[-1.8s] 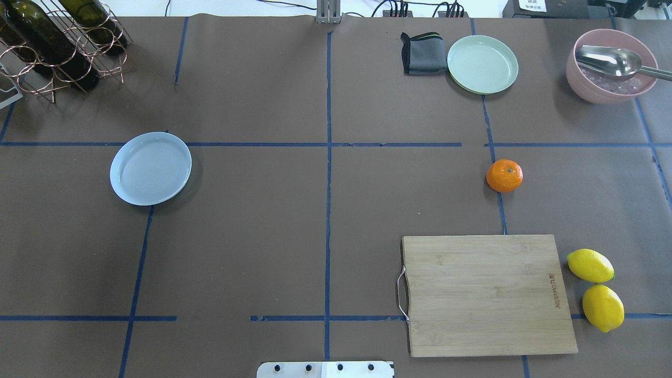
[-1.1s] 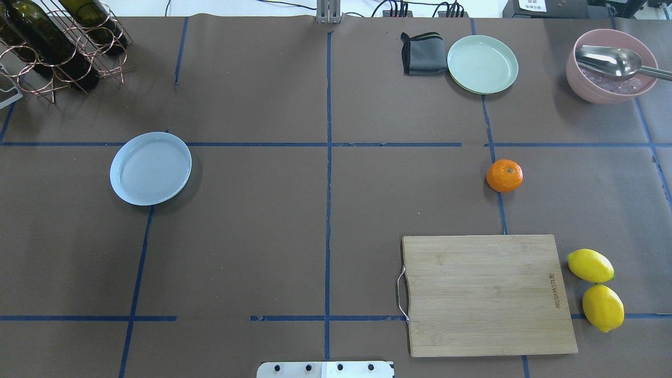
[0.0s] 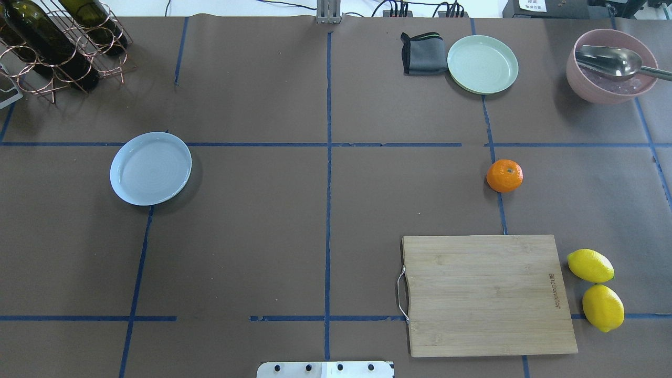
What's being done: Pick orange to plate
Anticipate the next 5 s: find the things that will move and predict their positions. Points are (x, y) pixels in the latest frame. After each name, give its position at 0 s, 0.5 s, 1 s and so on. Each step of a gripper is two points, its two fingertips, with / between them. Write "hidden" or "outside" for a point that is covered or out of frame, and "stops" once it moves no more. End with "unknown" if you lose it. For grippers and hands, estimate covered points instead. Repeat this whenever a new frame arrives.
light blue plate: (151, 168) (151, 168) (151, 168) (151, 168) (151, 168) (151, 168) (151, 169) (149, 161) (150, 142) (197, 116) (267, 141)
robot's left gripper: outside (7, 128)/(46, 129) (63, 159)/(100, 157) (82, 164)/(118, 163) (94, 166)/(126, 165) (103, 168)/(126, 168) (112, 170)/(122, 170) (118, 169)/(119, 169) (111, 141)/(112, 141) (156, 115)/(157, 115) (232, 151)/(233, 151)
robot's right gripper: outside outside outside outside outside outside outside outside outside (670, 100)/outside (620, 111)/(661, 111)

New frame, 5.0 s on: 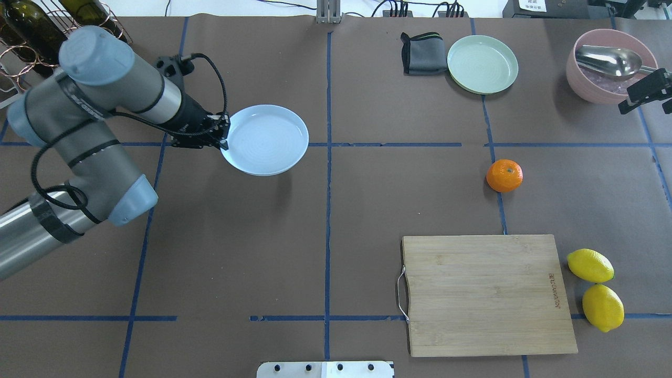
light blue plate: (265, 140) (293, 160) (322, 180) (331, 190) stops
orange: (504, 175) (504, 175) (504, 175) (504, 175) (504, 175) (504, 175) (504, 175) (504, 175) (495, 172) (480, 166) (465, 160)
robot's left gripper: (228, 148)/(229, 148) (275, 177)/(276, 176) (290, 195)/(291, 195) (279, 198)/(298, 190) (245, 164)/(279, 150) (209, 143)/(247, 134) (197, 139)/(235, 131) (196, 138)/(234, 129) (192, 138)/(230, 129) (166, 132)/(205, 128) (74, 114)/(114, 125)
robot's right gripper: (622, 110)/(664, 110) (581, 123)/(623, 123) (557, 132)/(599, 132) (552, 136)/(593, 135) (524, 153)/(565, 151) (491, 164)/(530, 162) (488, 169)/(526, 166) (487, 175)/(525, 172) (486, 177)/(520, 174) (478, 171)/(508, 168) (443, 159)/(474, 157)

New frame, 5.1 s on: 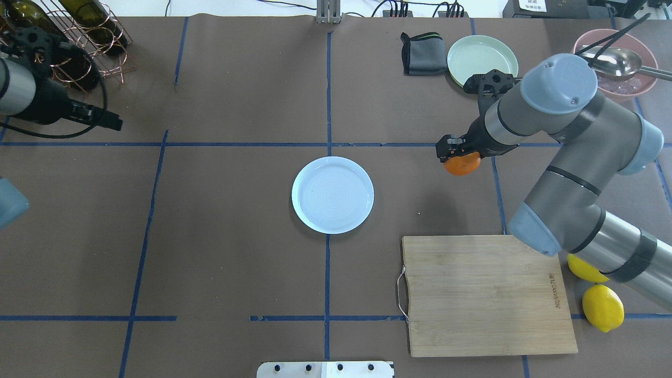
orange: (462, 159) (423, 169) (383, 179) (344, 189) (338, 190) stops
robot's left gripper: (49, 109)/(89, 124) outside/(25, 129) outside outside outside outside outside outside outside stops
robot's right gripper: (431, 159)/(462, 158) (383, 168)/(415, 168) (337, 181)/(368, 179) (326, 190)/(356, 187) (320, 190)/(356, 186) (339, 166)/(380, 164) (449, 140)/(491, 131) (557, 120)/(599, 110) (651, 119)/outside outside outside

